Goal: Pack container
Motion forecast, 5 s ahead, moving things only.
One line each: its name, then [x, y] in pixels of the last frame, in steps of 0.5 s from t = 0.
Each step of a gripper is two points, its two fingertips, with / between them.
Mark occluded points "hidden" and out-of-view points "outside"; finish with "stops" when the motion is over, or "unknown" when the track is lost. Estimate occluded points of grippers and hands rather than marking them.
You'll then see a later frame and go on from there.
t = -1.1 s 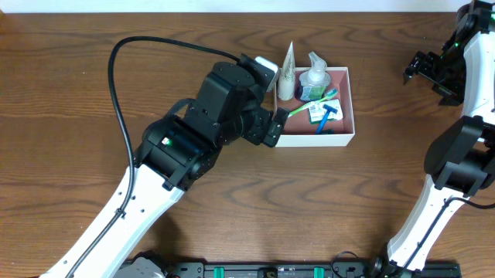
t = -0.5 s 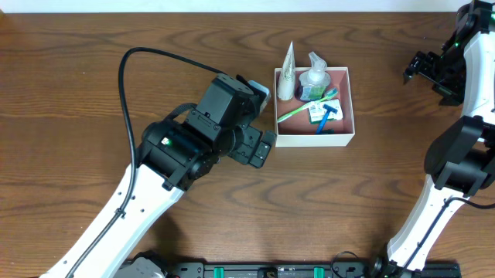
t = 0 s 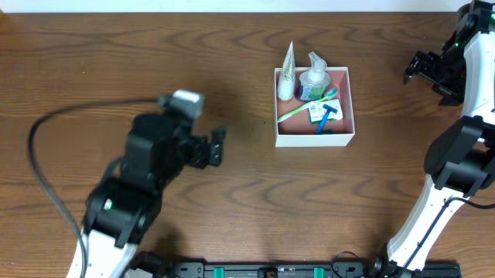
robot's left gripper: [182, 114]/[224, 127] [142, 146]/[184, 149] [139, 155]/[180, 157] [135, 159]/[176, 160] [133, 154]/[175, 155] [131, 151]/[174, 152] [134, 153]/[175, 154] [137, 155]/[177, 156] stops

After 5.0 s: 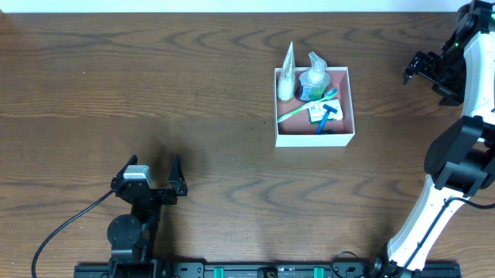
robot's right gripper: [406, 83]/[440, 102] [386, 52]/[428, 68] [368, 91]/[415, 101] [362, 134]/[405, 134] [356, 148]/[397, 145] [359, 148]/[400, 146] [361, 151]/[403, 149] [358, 154]/[398, 154] stops

